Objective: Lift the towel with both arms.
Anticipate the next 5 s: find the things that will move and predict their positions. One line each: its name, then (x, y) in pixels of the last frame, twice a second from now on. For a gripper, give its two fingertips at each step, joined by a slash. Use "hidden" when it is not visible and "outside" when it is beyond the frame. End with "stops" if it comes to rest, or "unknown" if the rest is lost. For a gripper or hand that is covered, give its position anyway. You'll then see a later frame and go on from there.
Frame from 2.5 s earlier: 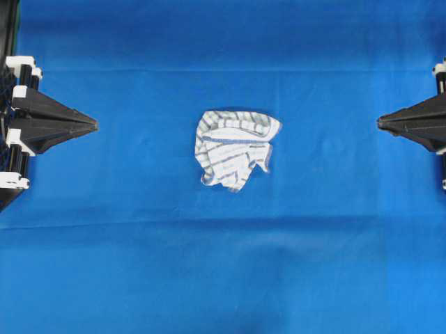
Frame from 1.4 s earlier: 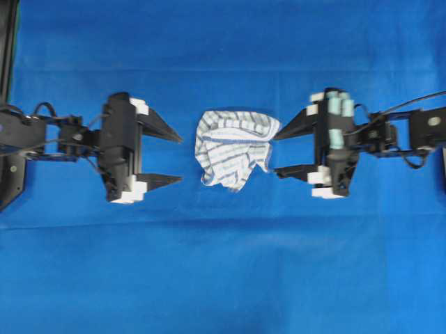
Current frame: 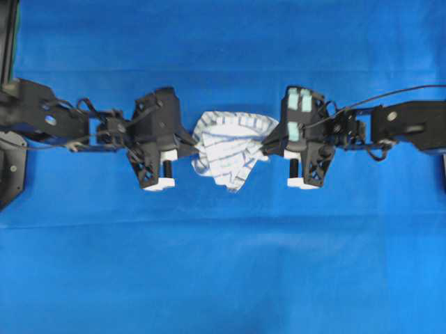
white and blue striped towel: (231, 145) (220, 115) (202, 69) (206, 63) (220, 80) (229, 109) (233, 128) (233, 128) (231, 126) (225, 122) (220, 118)
robot's left gripper: (202, 148)/(202, 152) (171, 110)/(172, 115) (138, 58)/(139, 64) (138, 44)/(138, 50) (142, 34)/(145, 82) (140, 25)/(143, 97) (166, 86)/(168, 142) (180, 122)/(181, 169) (188, 136)/(188, 178) (187, 149)/(187, 167) (183, 150)/(183, 155)
robot's right gripper: (262, 153)/(263, 139) (265, 111)/(267, 94) (273, 60)/(276, 39) (279, 45)/(283, 22) (283, 54)/(290, 6) (283, 74)/(293, 7) (294, 132)/(299, 80) (295, 159)/(300, 115) (282, 167)/(287, 127) (281, 149)/(286, 127) (280, 138)/(283, 124)

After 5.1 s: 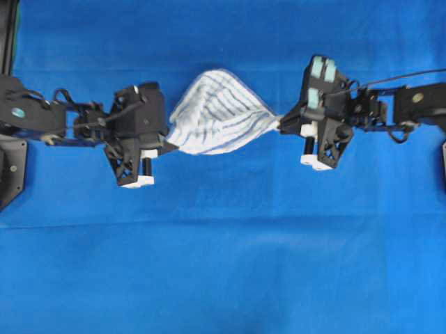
white and blue striped towel: (219, 117) (215, 95) (210, 73) (210, 59) (209, 89) (208, 119) (208, 126) (208, 126) (208, 126) (209, 124) (201, 122)
robot's left gripper: (181, 145)/(181, 150) (163, 119)/(164, 125) (140, 75)/(140, 82) (129, 53)/(130, 61) (129, 42)/(131, 79) (128, 38)/(131, 105) (137, 86)/(141, 139) (142, 115)/(146, 160) (155, 131)/(158, 172) (160, 139)/(162, 161) (159, 144)/(159, 148)
robot's right gripper: (279, 133)/(282, 119) (287, 97)/(291, 81) (301, 52)/(306, 32) (316, 35)/(321, 13) (314, 50)/(325, 2) (311, 67)/(325, 5) (290, 122)/(298, 70) (263, 154)/(268, 111) (256, 170)/(260, 130) (255, 171)/(258, 137) (255, 158)/(256, 145)

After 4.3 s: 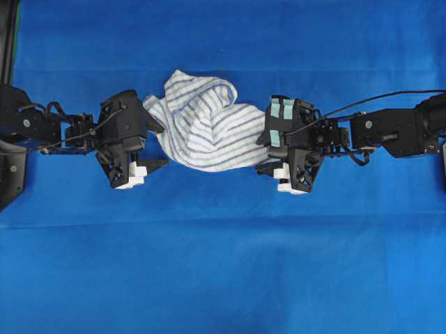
white and blue striped towel: (209, 125) (208, 122) (191, 124) (190, 98) (196, 70) (204, 66) (225, 104) (236, 129) stops
robot's left gripper: (160, 133)/(163, 172) (160, 146)/(160, 150) (153, 130)/(154, 135) (115, 71)/(115, 77) (94, 26)/(95, 34) (111, 30)/(112, 37) (109, 3)/(115, 75) (133, 46)/(139, 107) (153, 88)/(160, 138) (164, 109)/(170, 153) (170, 117)/(176, 157)
robot's right gripper: (255, 174)/(259, 135) (256, 160)/(257, 148) (253, 139)/(255, 125) (270, 84)/(273, 64) (304, 39)/(308, 16) (308, 42)/(312, 19) (310, 64)/outside (301, 100)/(312, 43) (279, 147)/(286, 100) (267, 172)/(272, 131) (265, 181)/(270, 143)

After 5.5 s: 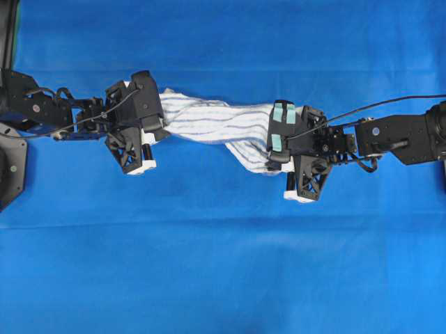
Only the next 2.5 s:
white and blue striped towel: (234, 129) (221, 127) (216, 99) (221, 70) (225, 70) (231, 79)
robot's left gripper: (171, 133)/(172, 138) (167, 116)/(168, 121) (142, 69)/(143, 75) (124, 26)/(125, 33) (125, 26)/(127, 33) (123, 2)/(134, 63)
robot's right gripper: (266, 168)/(268, 156) (264, 148)/(266, 135) (282, 101)/(285, 84) (308, 73)/(311, 52) (310, 73)/(312, 51) (306, 98)/(315, 26)

